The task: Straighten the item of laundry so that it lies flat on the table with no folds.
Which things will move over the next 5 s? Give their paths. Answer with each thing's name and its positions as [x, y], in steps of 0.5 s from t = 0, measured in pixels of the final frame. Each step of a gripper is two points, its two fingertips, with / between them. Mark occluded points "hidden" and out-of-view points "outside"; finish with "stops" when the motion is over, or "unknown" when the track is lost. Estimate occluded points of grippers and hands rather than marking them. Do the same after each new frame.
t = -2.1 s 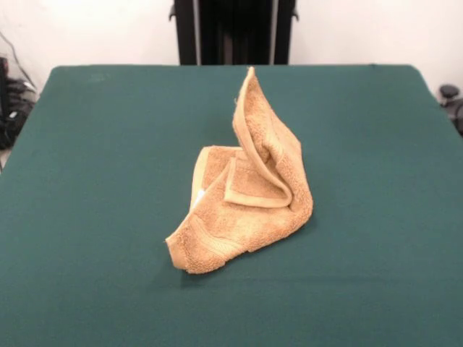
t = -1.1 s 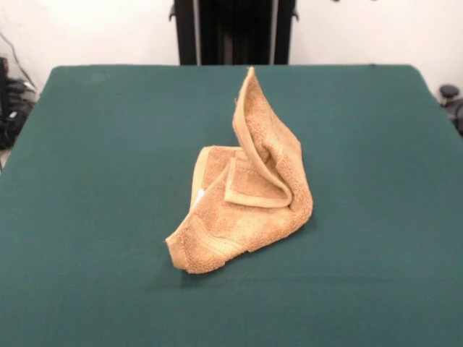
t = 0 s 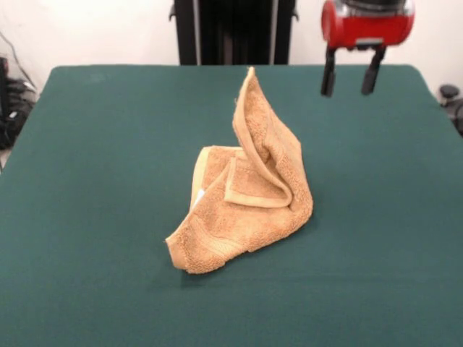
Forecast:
gripper: [361, 126]/[332, 128] [352, 168]/[323, 170] [312, 180]/[282, 180] [287, 170]/[254, 170] [295, 166]/[261, 166] [302, 164]/[269, 165] [296, 148]/[264, 149] [291, 123]/[260, 124] [282, 119]/[252, 120] [274, 129]/[244, 130] [268, 134]/[239, 135]

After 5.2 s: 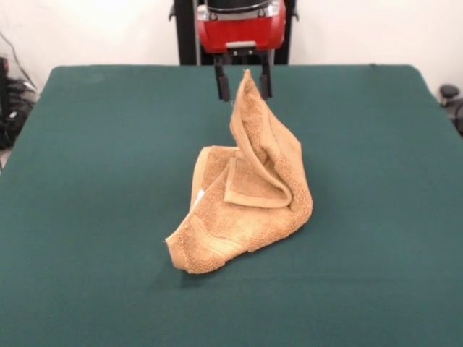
orange towel: [246, 192] [246, 192] [248, 195] [250, 198] [251, 200] [251, 199] [254, 196] [258, 191] [262, 198] [265, 206] [265, 211]
gripper: [264, 135]/[235, 136] [253, 135]/[224, 136] [263, 161]/[235, 162] [290, 182]/[265, 185] [282, 188]/[282, 188] [281, 189]/[281, 189] [288, 178]/[288, 178] [315, 154]/[315, 154] [322, 176]/[322, 176] [333, 209]/[333, 209] [342, 229]/[342, 229]

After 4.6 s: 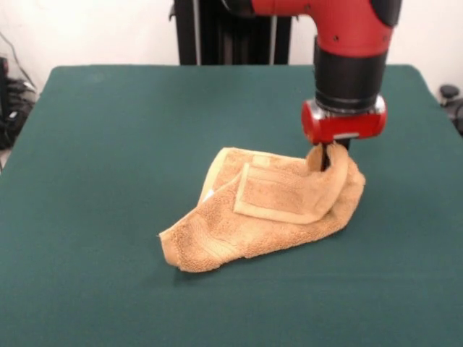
orange towel: [265, 207] [265, 211] [265, 211] [268, 211] [279, 212] [287, 217] [289, 220] [289, 220] [291, 220] [296, 222] [299, 223]
gripper: [332, 207]/[332, 207] [342, 228]/[342, 228] [342, 232]/[342, 232] [343, 230]/[343, 230] [354, 222]/[354, 222] [372, 215]/[372, 215] [387, 219]/[356, 219] [391, 227]/[360, 226] [393, 228]/[360, 227] [427, 190]/[393, 190] [445, 128]/[407, 130]

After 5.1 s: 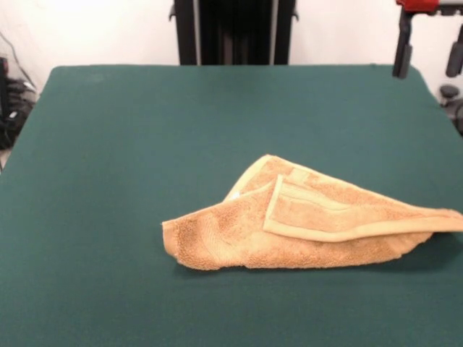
gripper: [442, 121]/[403, 122] [406, 133]/[366, 133] [383, 145]/[342, 143] [380, 150]/[339, 148] [387, 156]/[345, 154] [399, 195]/[357, 194] [366, 231]/[328, 229] [338, 258]/[301, 255] [329, 271]/[293, 269] [327, 268]/[292, 266] [316, 256]/[283, 255]

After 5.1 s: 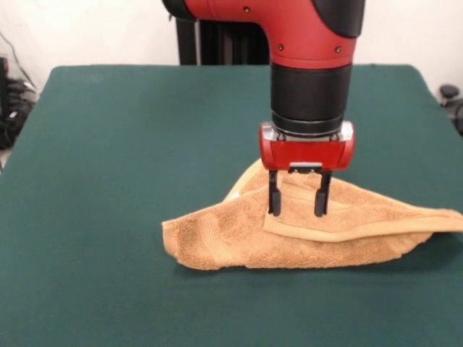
gripper: [316, 257]/[283, 256] [312, 240]/[279, 239] [307, 231]/[274, 231] [301, 239]/[269, 239] [304, 246]/[273, 247] [317, 250]/[288, 252] [316, 252]/[287, 254] [312, 253]/[290, 254] [300, 255]/[300, 255] [300, 255]/[300, 255] [304, 250]/[304, 250]

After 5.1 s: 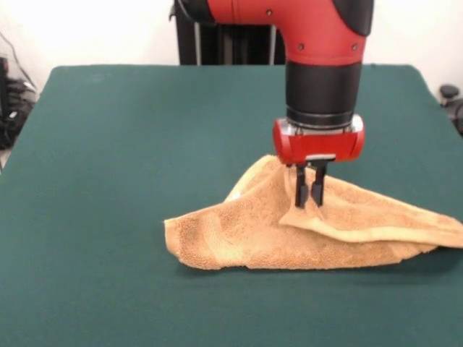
orange towel: [302, 222] [301, 219] [302, 219] [309, 222] [316, 226] [321, 229] [326, 233] [326, 234] [324, 231] [320, 219] [321, 207]
gripper: [310, 244]/[310, 244] [314, 226]/[314, 226] [317, 224]/[317, 224] [340, 232]/[340, 232] [363, 254]/[363, 254] [365, 274]/[365, 274] [362, 295]/[362, 295] [360, 309]/[360, 309] [362, 302]/[362, 302] [396, 250]/[396, 250] [405, 240]/[405, 240]

